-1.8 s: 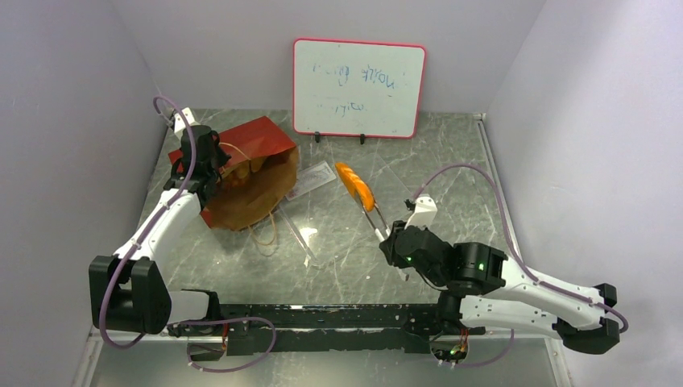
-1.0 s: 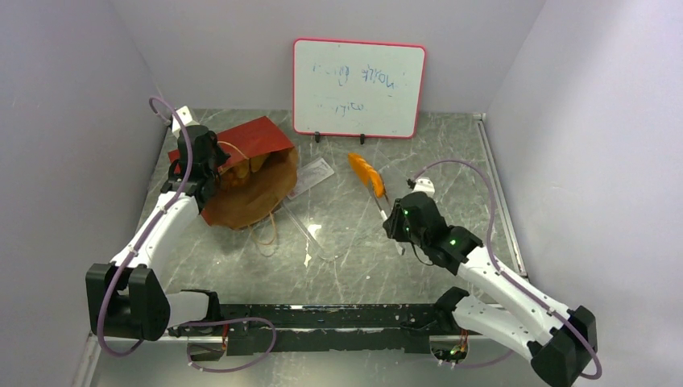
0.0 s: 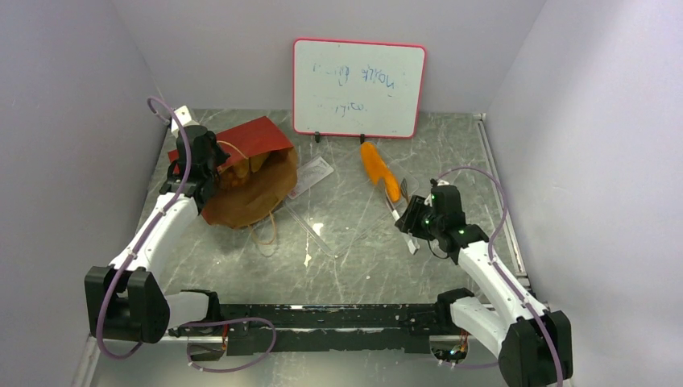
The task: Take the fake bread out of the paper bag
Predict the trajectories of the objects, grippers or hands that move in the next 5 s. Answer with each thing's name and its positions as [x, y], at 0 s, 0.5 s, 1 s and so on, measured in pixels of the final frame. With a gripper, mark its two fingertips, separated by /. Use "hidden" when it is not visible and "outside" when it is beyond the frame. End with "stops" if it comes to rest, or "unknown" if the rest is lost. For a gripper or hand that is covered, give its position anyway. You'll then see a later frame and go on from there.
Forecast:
metal tongs with white handles: [400, 215] [403, 213] [407, 213] [409, 211] [410, 201] [366, 204] [316, 220] [273, 222] [259, 199] [259, 194] [257, 188]
robot's right gripper: [397, 223]/[410, 227] [399, 220]/[410, 223] [403, 218]/[415, 222] [405, 218]/[418, 222] [407, 205]/[419, 209] [365, 209]/[377, 209] [318, 240]/[329, 236] [273, 234]/[285, 229] [258, 209]/[271, 206] [258, 202]/[271, 200] [254, 194]/[266, 193]

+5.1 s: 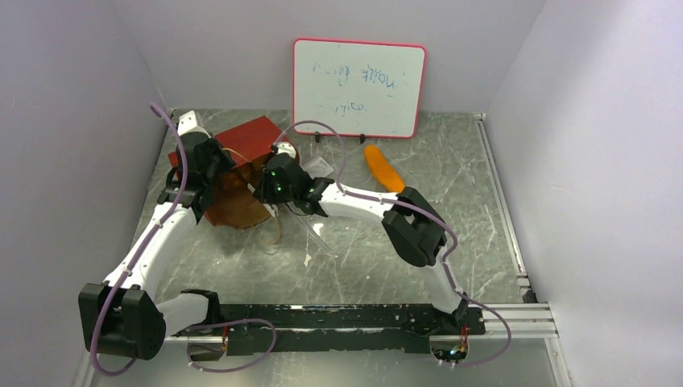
small tan bread roll: [242, 170] [244, 171] [259, 193] [306, 192] [339, 187] [349, 176] [356, 170] stops
metal tongs with white handles: [256, 186] [264, 192] [288, 222] [328, 226] [356, 223] [363, 209] [367, 201] [364, 203] stops
robot's right gripper: [257, 194]/[264, 193] [266, 198]/[271, 198] [291, 229]/[297, 228] [337, 244]/[344, 242] [371, 231]/[378, 230] [368, 215]/[375, 215] [369, 206]/[376, 205] [368, 204]/[381, 204] [368, 200]/[381, 200] [360, 216]/[380, 215] [356, 217]/[374, 216]

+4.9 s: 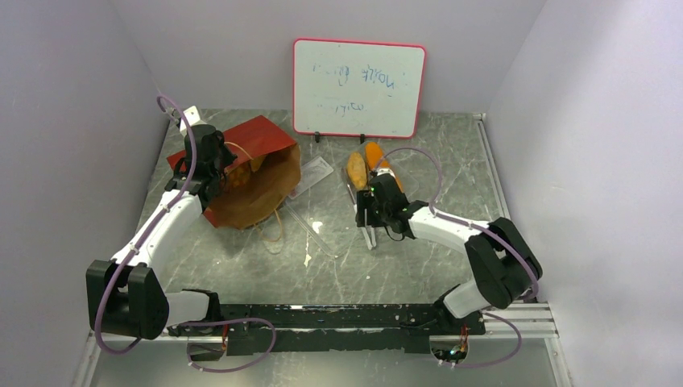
metal tongs with white handles: [362, 204] [363, 206] [365, 208] [361, 216] [356, 225] [337, 228] [304, 225] [278, 218] [263, 210] [263, 217] [264, 218]
robot's right gripper: [356, 219]/[375, 217] [357, 220]/[369, 219] [360, 221]/[373, 221] [359, 224]/[372, 224] [356, 235]/[369, 234] [333, 239]/[347, 235] [306, 243]/[319, 238] [274, 227]/[287, 221] [253, 206]/[267, 201] [249, 202]/[263, 197] [257, 235]/[276, 224]

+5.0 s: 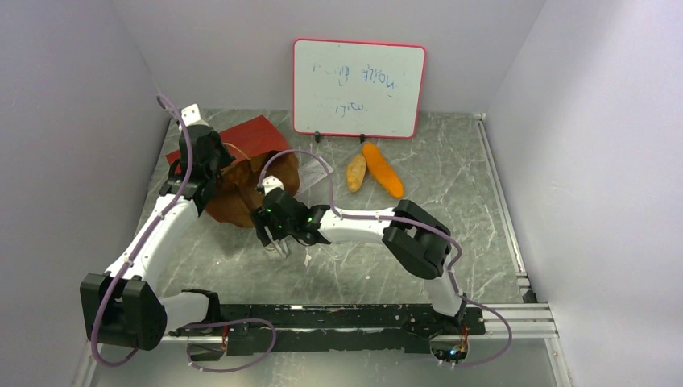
metal tongs with white handles: [264, 218] [264, 218] [267, 218] [271, 218] [266, 210] [265, 205] [259, 195] [251, 183] [246, 180] stops
robot's right gripper: [258, 235]/[277, 223] [260, 235]/[282, 222] [264, 233]/[280, 223] [274, 232]/[284, 226] [270, 221]/[281, 216] [265, 215]/[275, 212] [259, 198]/[269, 196] [252, 190]/[260, 190] [247, 184]/[256, 183] [243, 182]/[252, 182] [240, 180]/[249, 180]

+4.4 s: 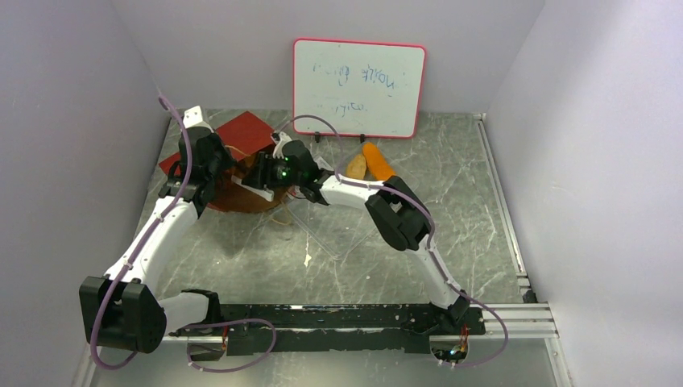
metal tongs with white handles: [242, 177] [243, 182] [243, 187] [243, 191] [243, 196] [244, 198] [244, 198] [252, 201] [267, 205] [273, 229] [275, 230]
robot's left gripper: [228, 149]/[230, 149] [229, 151]/[230, 150] [230, 159]/[231, 158] stops
robot's right gripper: [243, 182]/[252, 182] [240, 180]/[249, 179] [250, 207]/[266, 199] [247, 219]/[263, 205] [248, 213]/[263, 199] [247, 207]/[254, 200] [252, 210]/[260, 204] [257, 209]/[264, 204] [271, 216]/[278, 212] [283, 247]/[290, 243] [283, 251]/[296, 243]

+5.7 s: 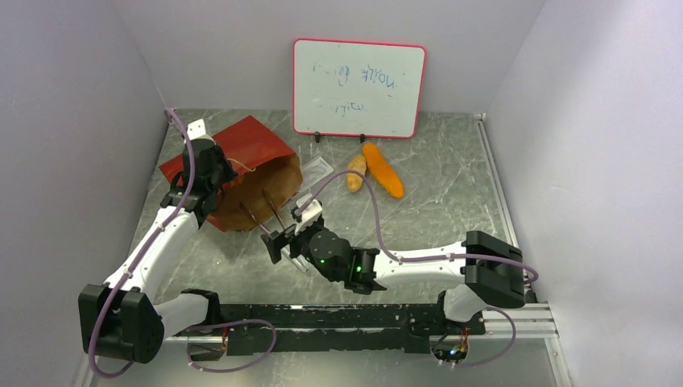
robot's right gripper: [262, 235]/[291, 216] [265, 239]/[290, 219] [273, 254]/[297, 233] [275, 250]/[298, 232] [272, 251]/[292, 233] [274, 248]/[289, 234] [275, 246]/[288, 235] [278, 243]/[287, 236] [284, 243]/[292, 237] [282, 242]/[289, 236] [272, 235]/[280, 230]

